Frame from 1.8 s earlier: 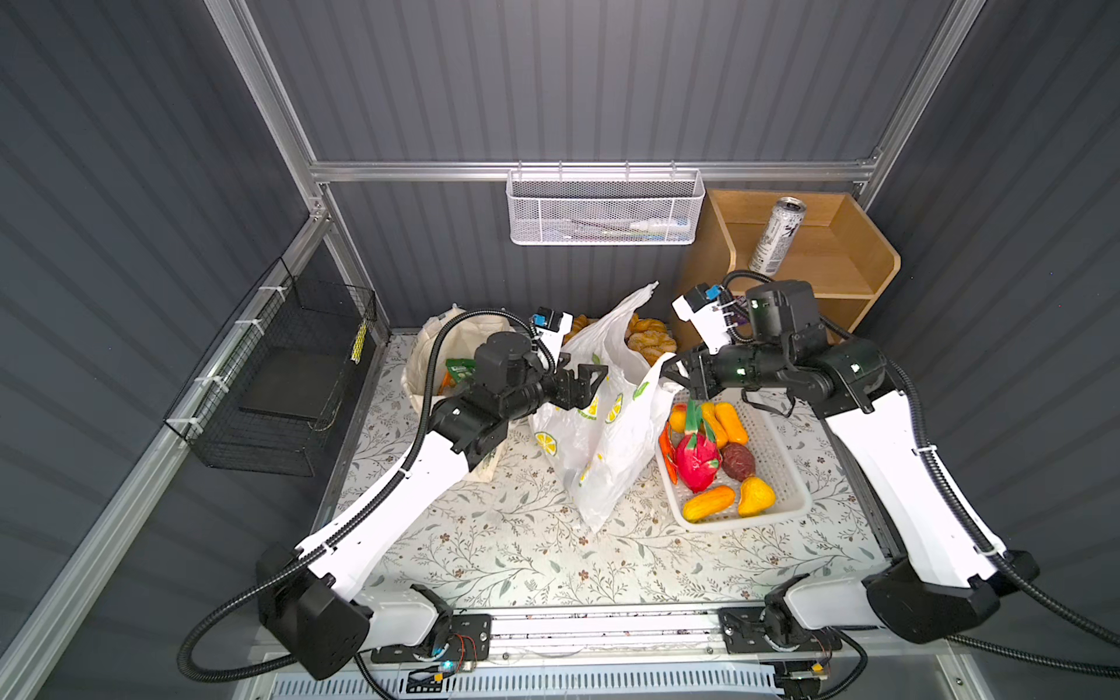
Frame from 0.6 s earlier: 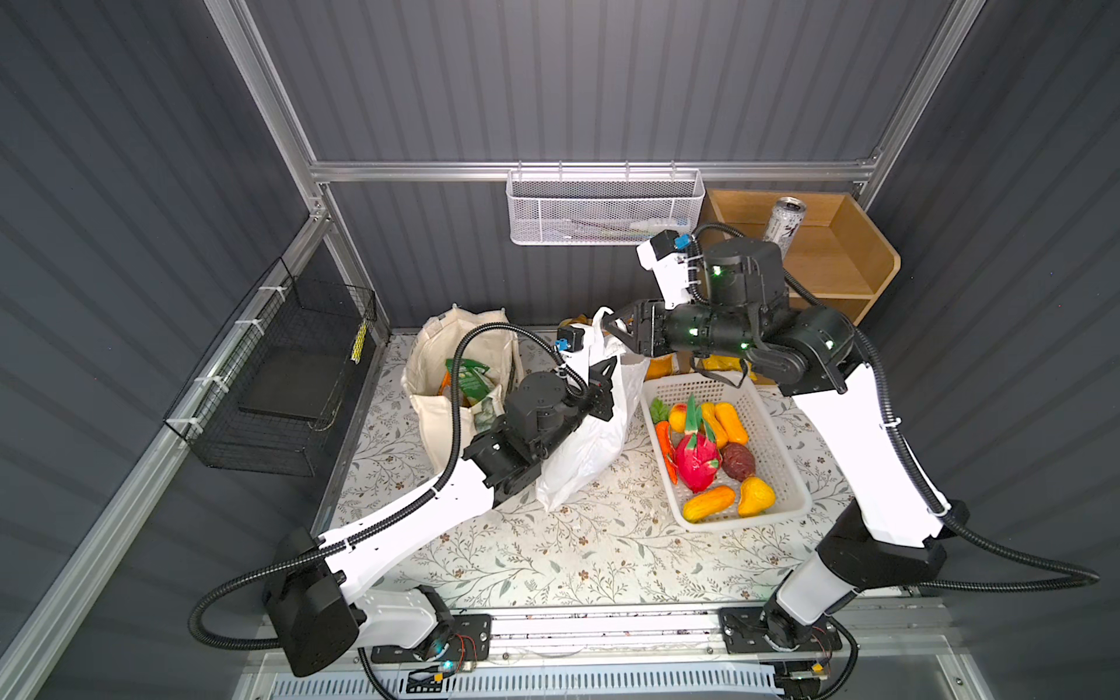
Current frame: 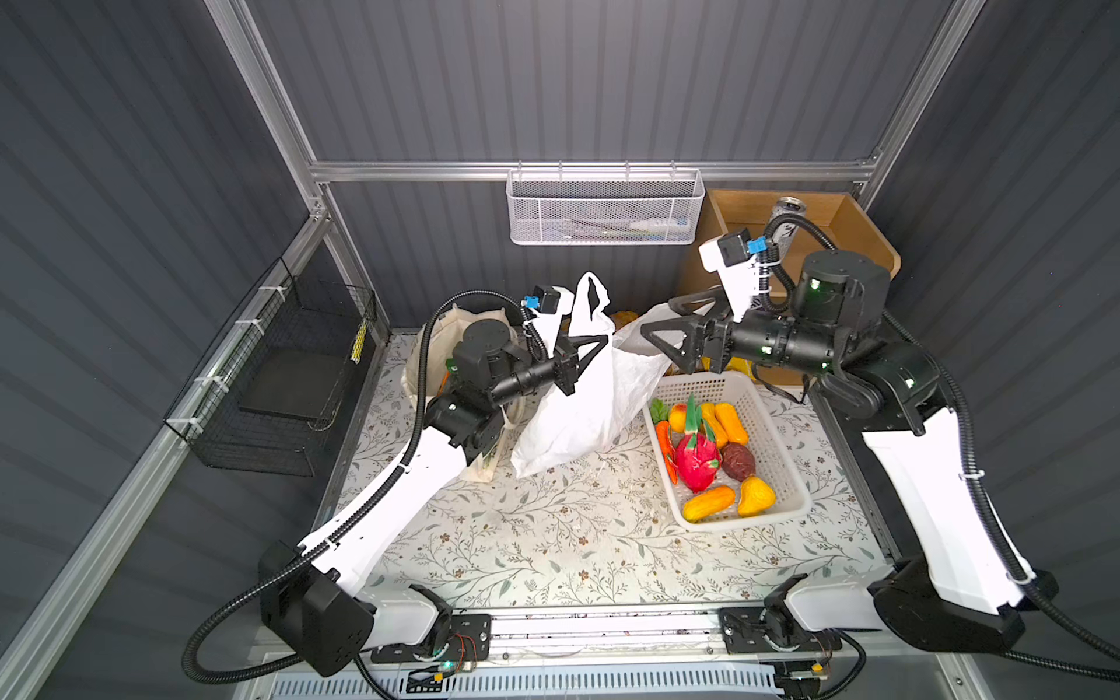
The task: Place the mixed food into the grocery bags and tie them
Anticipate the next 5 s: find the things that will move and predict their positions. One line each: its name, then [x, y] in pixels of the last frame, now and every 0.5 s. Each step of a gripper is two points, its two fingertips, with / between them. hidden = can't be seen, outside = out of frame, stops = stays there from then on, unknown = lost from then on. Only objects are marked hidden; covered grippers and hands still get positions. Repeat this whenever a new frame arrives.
white plastic grocery bag: [585, 392] [605, 399] [620, 404] [616, 402] [607, 400] [594, 398] [597, 393] [602, 389] [603, 386] [603, 388] [599, 395]
robot's left gripper: [606, 339]/[607, 339] [619, 352]/[620, 353] [624, 358]/[624, 358] [626, 359]/[627, 360] [571, 329]/[602, 351] [591, 333]/[623, 355] [590, 336]/[609, 343] [598, 345]/[599, 346] [591, 349]/[591, 349] [591, 352]/[591, 352] [589, 368]/[590, 368]
robot's right gripper: [641, 330]/[669, 305] [603, 321]/[621, 300] [600, 310]/[612, 290] [597, 296]/[597, 295] [596, 305]/[597, 304] [575, 299]/[577, 299] [571, 302]/[572, 302] [574, 298]/[577, 298] [725, 295]/[770, 300] [702, 345]/[740, 347] [717, 327]/[718, 327]

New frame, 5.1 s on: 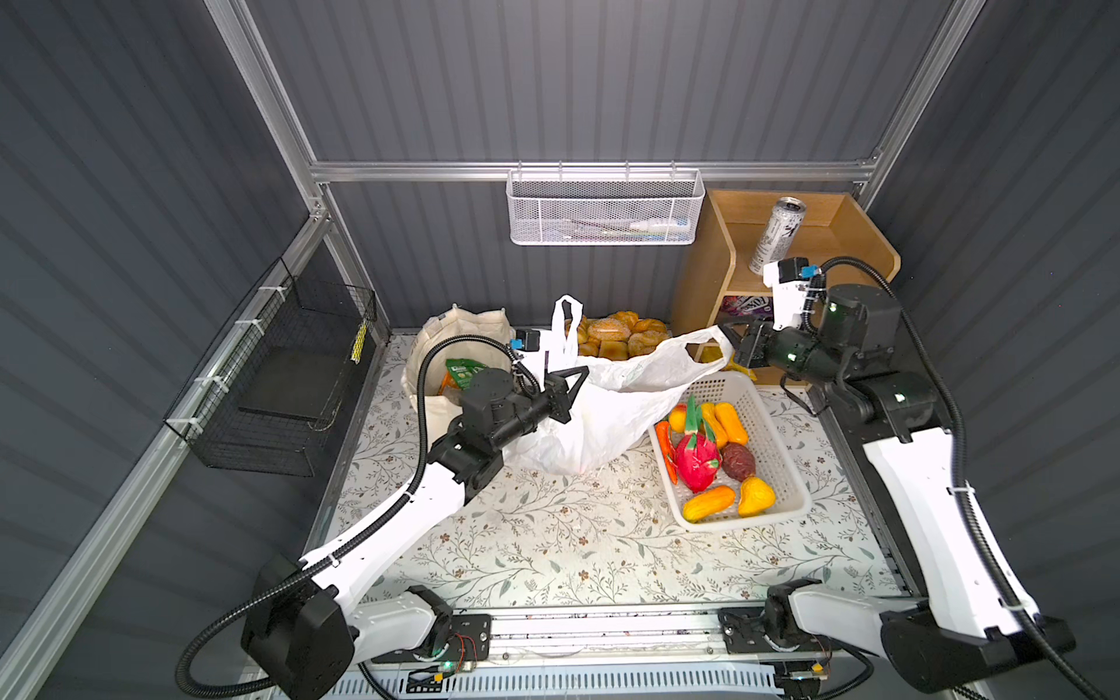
white plastic grocery bag: [599, 401] [595, 404] [595, 404] [593, 406] [592, 407] [589, 420] stops
robot's left gripper: [588, 370]/[588, 370] [585, 373]/[585, 373] [587, 375]/[587, 375] [579, 370]/[580, 370] [562, 383]/[563, 383] [581, 367]/[581, 367] [579, 400]/[579, 400] [607, 397]/[607, 398] [614, 408]/[616, 410] [606, 403]/[613, 412] [588, 394]/[596, 403]
robot's right gripper: [718, 322]/[720, 322] [704, 337]/[742, 335] [703, 333]/[704, 333] [690, 340]/[691, 340] [654, 353]/[655, 353] [635, 350]/[636, 350] [630, 366]/[632, 366] [622, 367]/[624, 366] [601, 378]/[602, 377] stops

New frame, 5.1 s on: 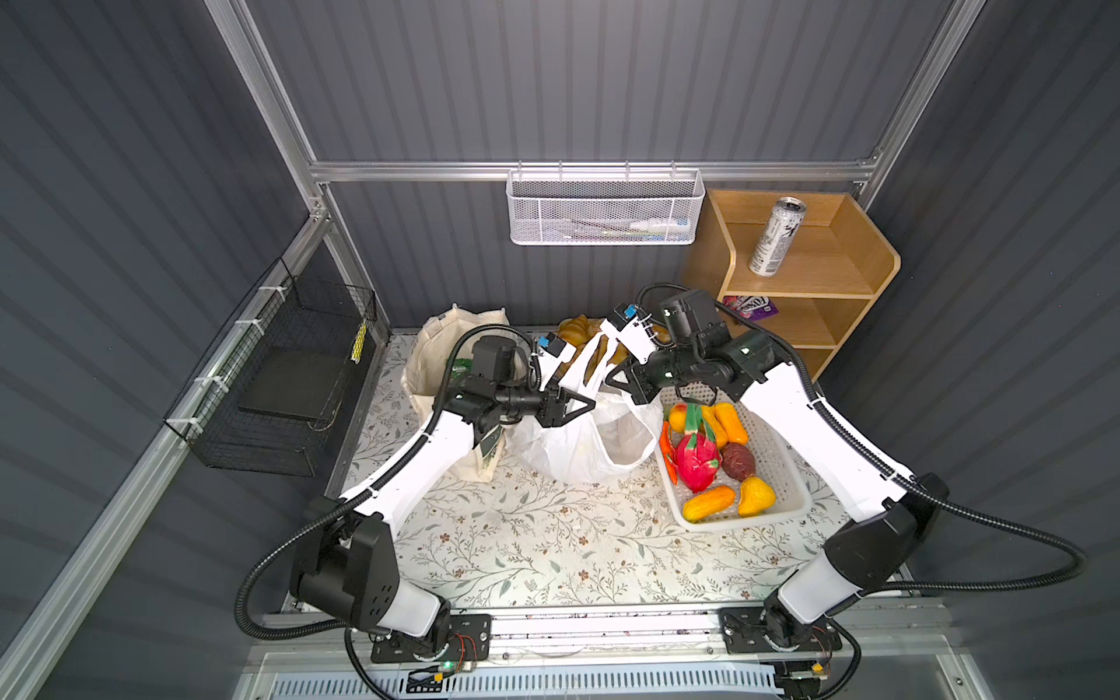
white plastic grocery bag: [585, 425] [577, 427] [584, 425] [597, 429] [593, 427] [590, 425] [594, 421] [599, 416] [604, 411] [610, 408] [612, 406]
robot's left gripper: [583, 394]/[593, 404] [579, 381]/[582, 383] [587, 376]/[587, 376] [600, 384]/[601, 384] [604, 384]/[604, 384] [604, 385]/[604, 385] [606, 384]/[606, 384] [605, 382]/[606, 385] [557, 354]/[576, 367] [580, 361]/[604, 376] [586, 356]/[616, 372]
robot's right gripper: [606, 381]/[607, 380] [609, 382]/[611, 381] [619, 381]/[620, 380] [633, 396]/[649, 383] [638, 376]/[639, 375] [620, 395]/[635, 382] [606, 354]/[624, 338] [595, 345]/[596, 344] [605, 332]/[607, 332] stops

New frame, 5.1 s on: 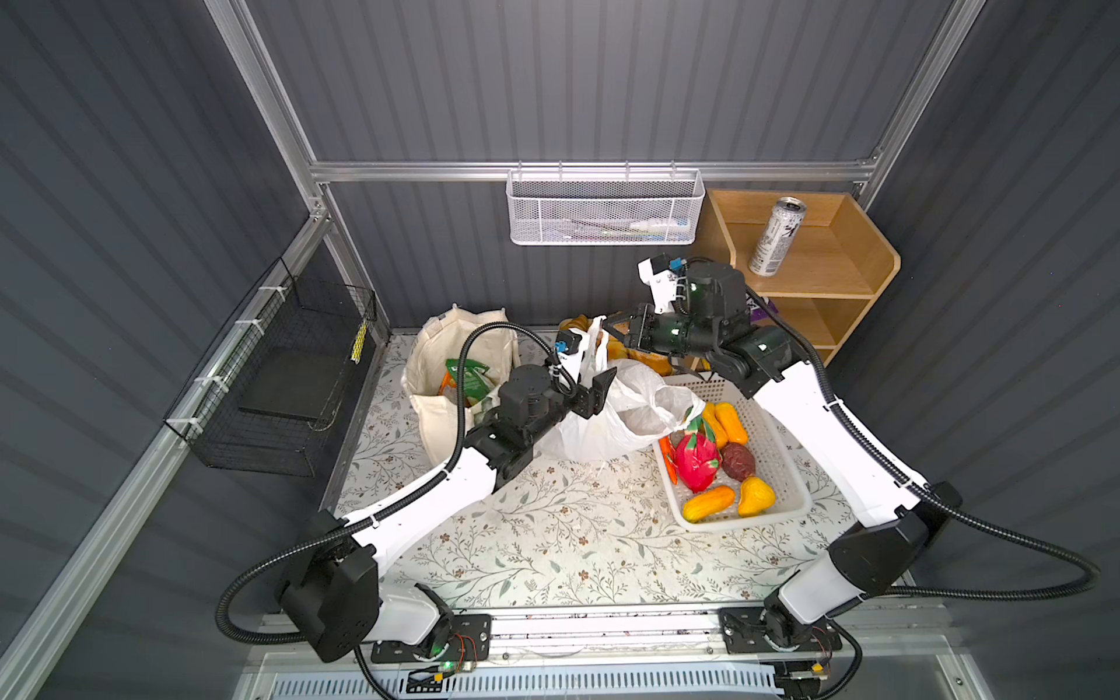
robot's left gripper: [585, 355]/[614, 369] [569, 352]/[603, 365] [575, 342]/[611, 362] [574, 343]/[600, 357] [584, 352]/[604, 363] [595, 352]/[600, 355] [587, 348]/[608, 365] [611, 333]/[625, 355] [609, 363]/[622, 379] [602, 356]/[621, 372] [595, 361]/[610, 371]
robot's right gripper: [603, 324]/[604, 325] [604, 325]/[605, 326] [605, 326]/[606, 326] [606, 326]/[607, 326] [607, 326]/[608, 326] [607, 327]/[609, 327] [624, 315]/[625, 314] [620, 327]/[621, 327] [620, 326]/[621, 326] [612, 325]/[613, 325] [606, 319]/[607, 319]

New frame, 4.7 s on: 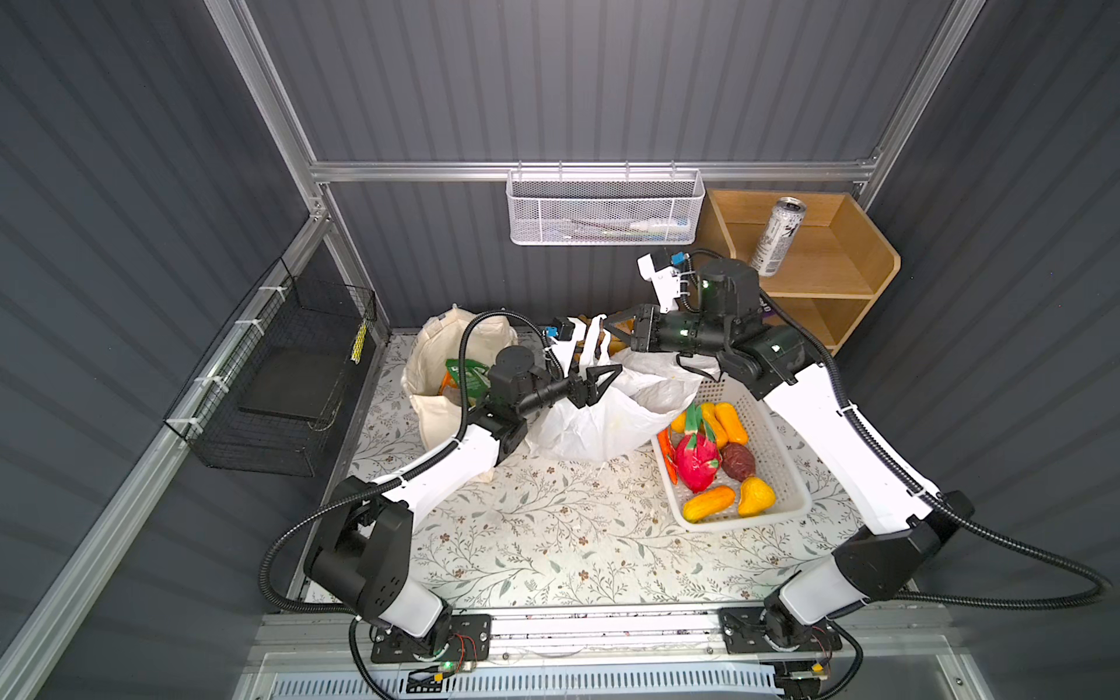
white plastic grocery bag: [609, 402] [607, 395] [606, 394] [605, 394] [605, 397] [608, 399] [609, 401] [608, 405] [605, 411] [601, 418] [598, 423]
robot's left gripper: [600, 351]/[620, 367] [591, 360]/[607, 368] [601, 358]/[601, 358] [599, 361]/[599, 361] [601, 365]/[601, 365] [603, 365]/[604, 365] [603, 357]/[604, 357] [597, 362]/[598, 362] [629, 376]/[629, 377] [622, 388]/[623, 392] [623, 393]/[623, 400]
robot's right gripper: [604, 323]/[605, 324] [606, 319]/[607, 319] [612, 318]/[626, 321] [694, 363]/[733, 361] [688, 362]/[725, 355] [700, 355]/[702, 355] [700, 356]/[702, 355] [669, 373]/[671, 373] [629, 371]/[631, 370] [626, 367]/[627, 366] [611, 376]/[612, 374]

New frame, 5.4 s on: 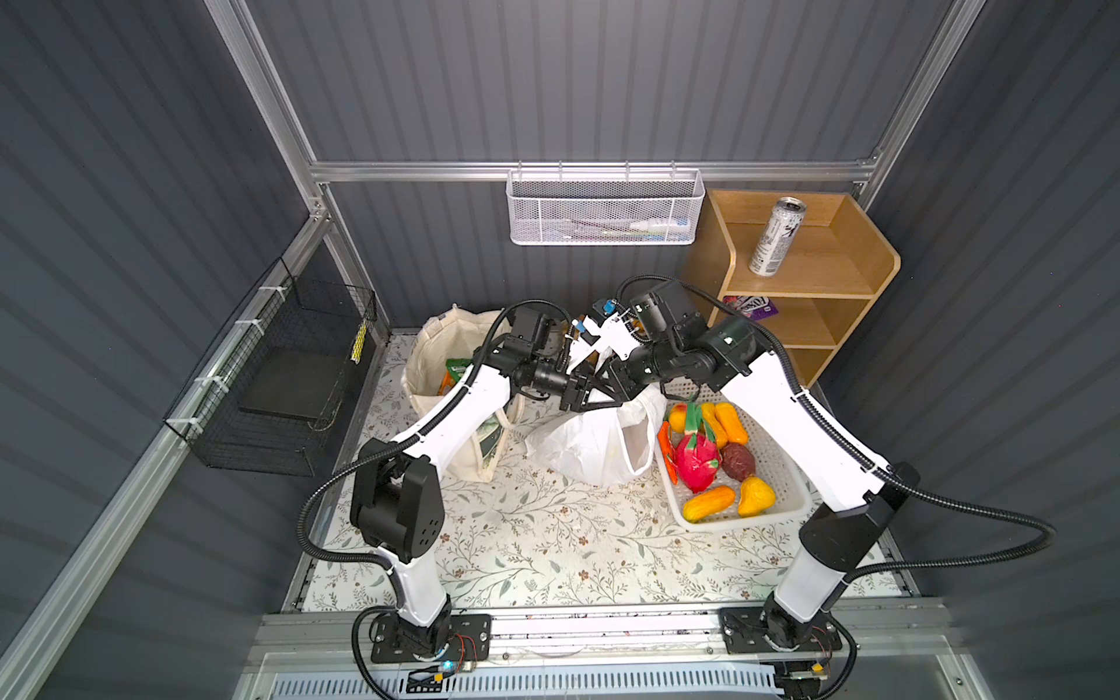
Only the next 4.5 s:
robot's left gripper: [621, 394]/[622, 402] [622, 392]/[622, 392] [622, 389]/[622, 390] [622, 389]/[623, 389] [622, 390]/[623, 390] [623, 389]/[623, 390] [614, 376]/[614, 376] [617, 370]/[617, 370] [617, 373]/[617, 373] [590, 359]/[594, 361]
robot's right gripper: [596, 379]/[597, 379] [594, 373]/[599, 370] [622, 355]/[645, 342] [607, 342]/[629, 337] [608, 325]/[612, 324] [606, 337]/[617, 336] [620, 339]/[621, 339] [636, 380]/[637, 380] [637, 392]/[638, 392] [615, 412]/[617, 412]

